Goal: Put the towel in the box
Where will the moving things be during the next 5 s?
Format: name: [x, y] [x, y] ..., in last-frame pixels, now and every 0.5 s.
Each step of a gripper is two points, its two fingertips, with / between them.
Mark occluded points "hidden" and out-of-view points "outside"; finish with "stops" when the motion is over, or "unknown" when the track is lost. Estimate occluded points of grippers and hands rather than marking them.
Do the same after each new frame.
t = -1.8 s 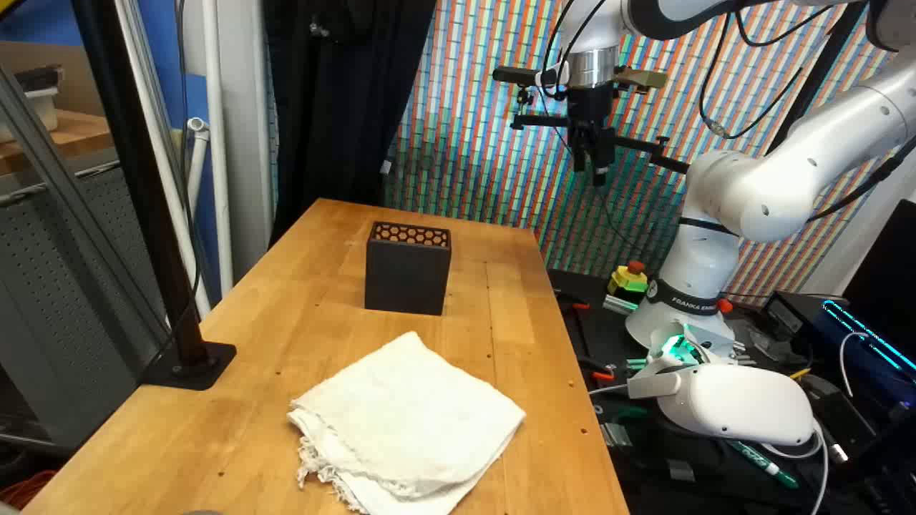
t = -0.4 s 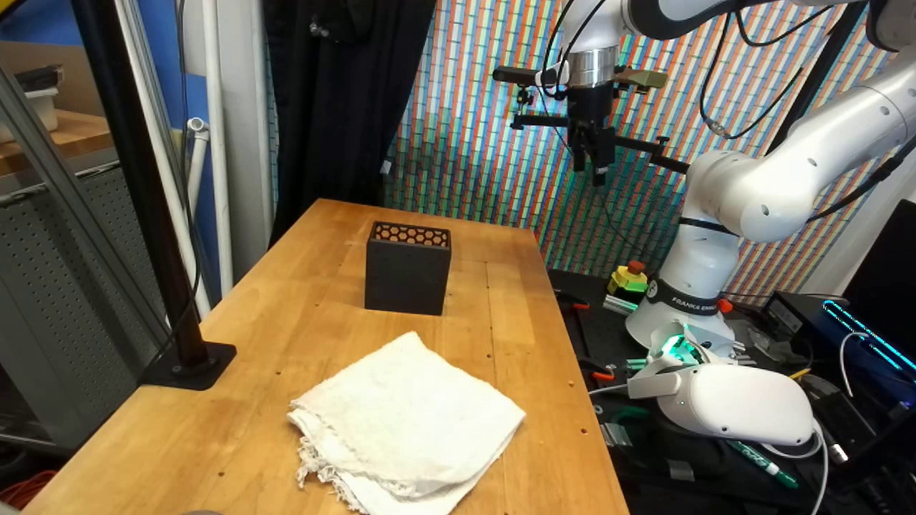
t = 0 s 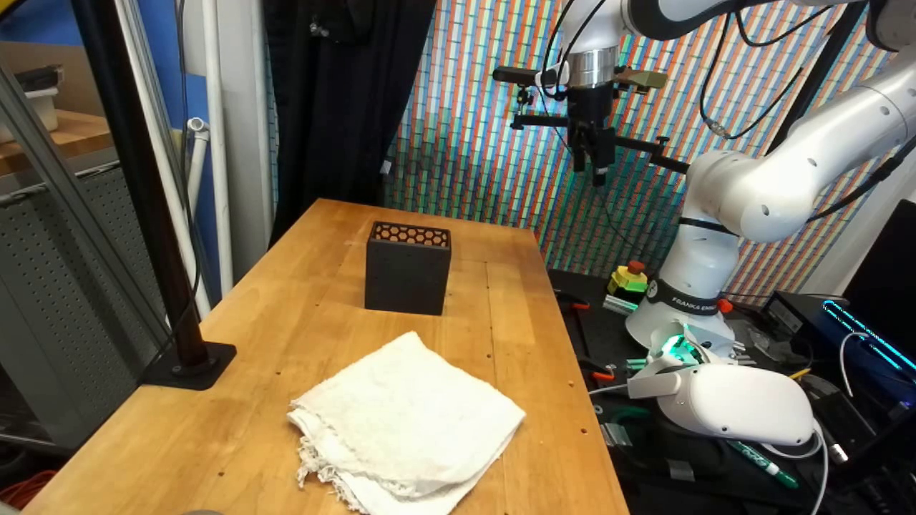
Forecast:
white towel: [405, 425] [405, 425] [405, 425] [405, 425] [406, 425] [404, 424] [398, 421] [395, 418] [406, 383] [423, 307] [437, 227]
gripper: [579, 171]/[597, 185] [548, 189]/[577, 206] [493, 217]/[531, 243] [435, 266]/[488, 298] [370, 365]/[439, 388] [344, 426]/[412, 437] [352, 428]/[394, 432] [367, 424]/[375, 425] [382, 374]/[392, 376] [417, 283]/[427, 286] [435, 189]/[444, 194]

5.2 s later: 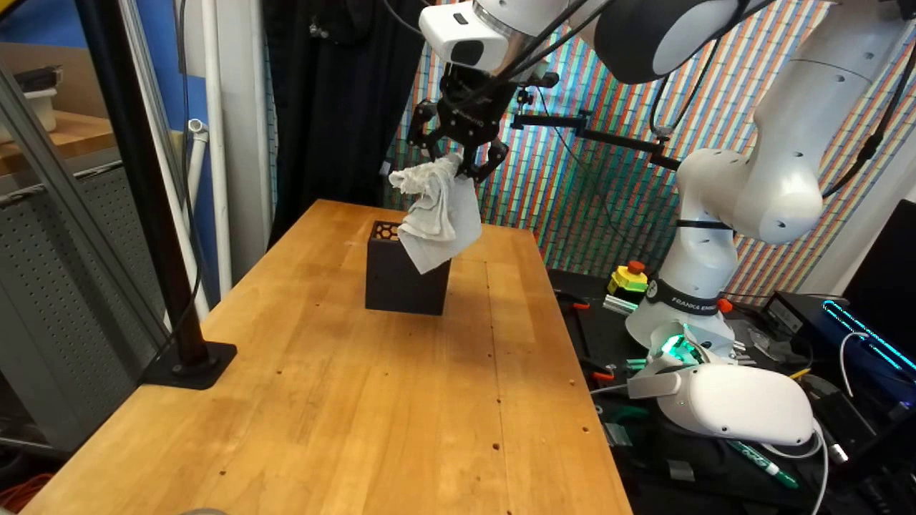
white towel: [438, 210] [430, 217] [424, 236] [425, 237] [426, 237] [428, 237] [440, 240] [447, 242] stops
black box with honeycomb side: [408, 269] [408, 269] [408, 270] [408, 270] [408, 270] [410, 269] [426, 275] [434, 278] stops
gripper: [435, 178]/[443, 183] [424, 191]/[433, 194] [420, 224]/[430, 226] [426, 232]/[435, 234] [432, 261]/[440, 261] [436, 262]/[445, 261] [429, 257]/[458, 255] [426, 225]/[480, 226] [446, 211]/[482, 214] [459, 212]/[467, 213] [447, 235]/[456, 237]

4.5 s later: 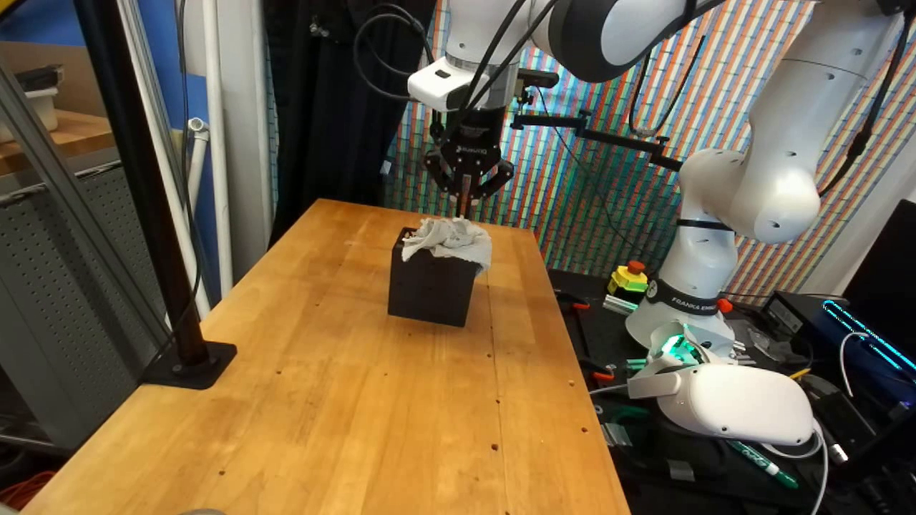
gripper: [458, 213]/[466, 214] [446, 236]/[455, 238] [441, 252]/[448, 253] [436, 270]/[443, 271] [433, 270]/[440, 271] [437, 240]/[445, 242] [467, 223]/[476, 226] [488, 233]/[496, 236] [489, 249]/[496, 252] [485, 254]/[492, 257] [471, 251]/[478, 254]

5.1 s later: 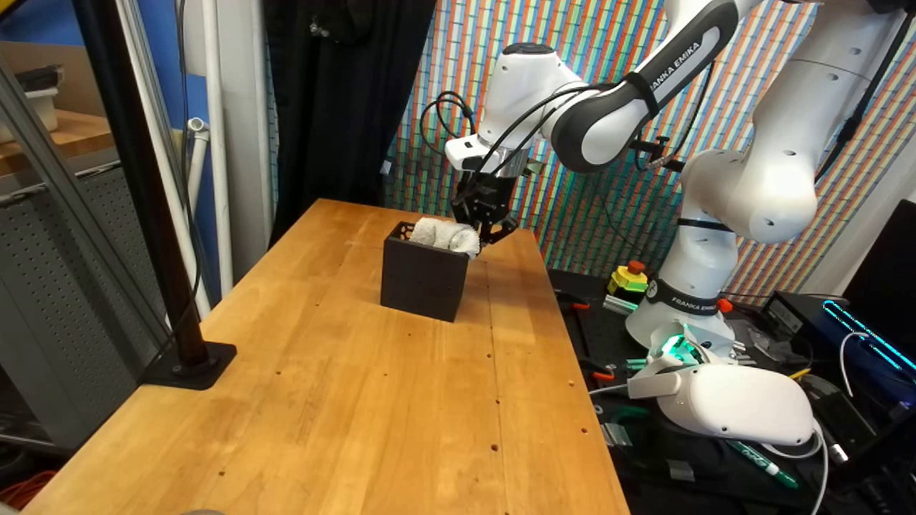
gripper: [470, 250]/[476, 253] [457, 247]/[464, 251] [456, 248]/[463, 252] [461, 247]/[468, 251] [462, 237]/[469, 241] [462, 229]/[470, 234] [464, 234]/[472, 239] [461, 243]/[469, 247] [447, 231]/[455, 236] [444, 234]/[453, 238] [438, 244]/[447, 248]

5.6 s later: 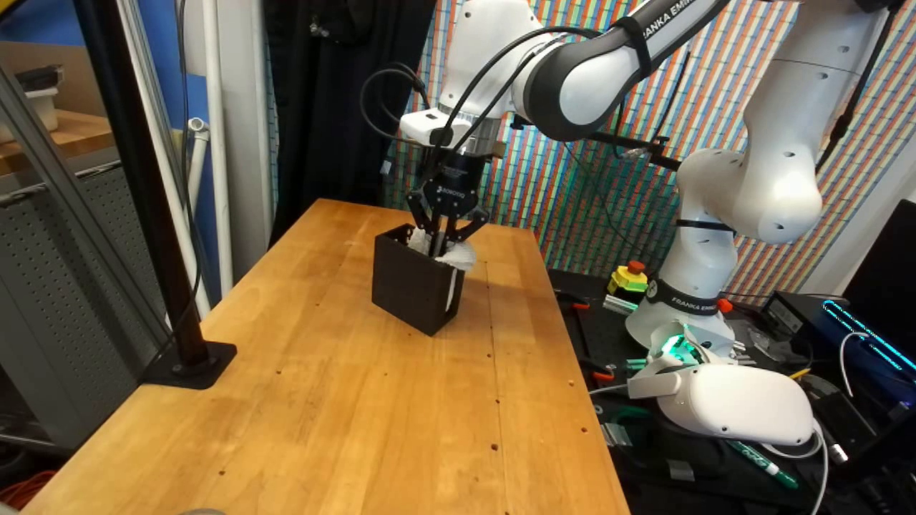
gripper: [432, 254]/[440, 257] [435, 268]/[443, 269] [429, 280]/[437, 281] [425, 280]/[434, 281] [429, 247]/[438, 249] [448, 198]/[458, 201] [462, 205]/[471, 208] [451, 222]/[460, 224] [435, 227]/[443, 230] [434, 241]/[443, 244] [441, 257]/[450, 260]

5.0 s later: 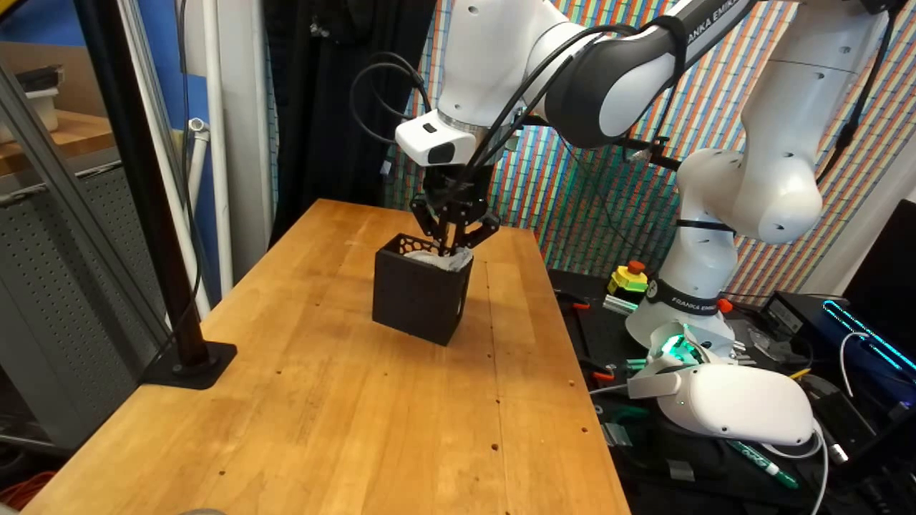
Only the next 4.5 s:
white towel: [432, 270] [431, 276] [426, 286] hidden hidden [411, 273] [411, 274] [411, 274] [411, 277] hidden
black box with honeycomb side: [422, 289] [422, 289] [418, 286] [403, 279] stops
gripper: [441, 257]/[450, 260] [437, 266]/[446, 269] [423, 286]/[432, 287] [405, 277]/[413, 279] [407, 271]/[414, 273] [417, 235]/[426, 238] [428, 214]/[437, 217] [425, 237]/[433, 241] [420, 255]/[428, 259] [412, 253]/[419, 257]

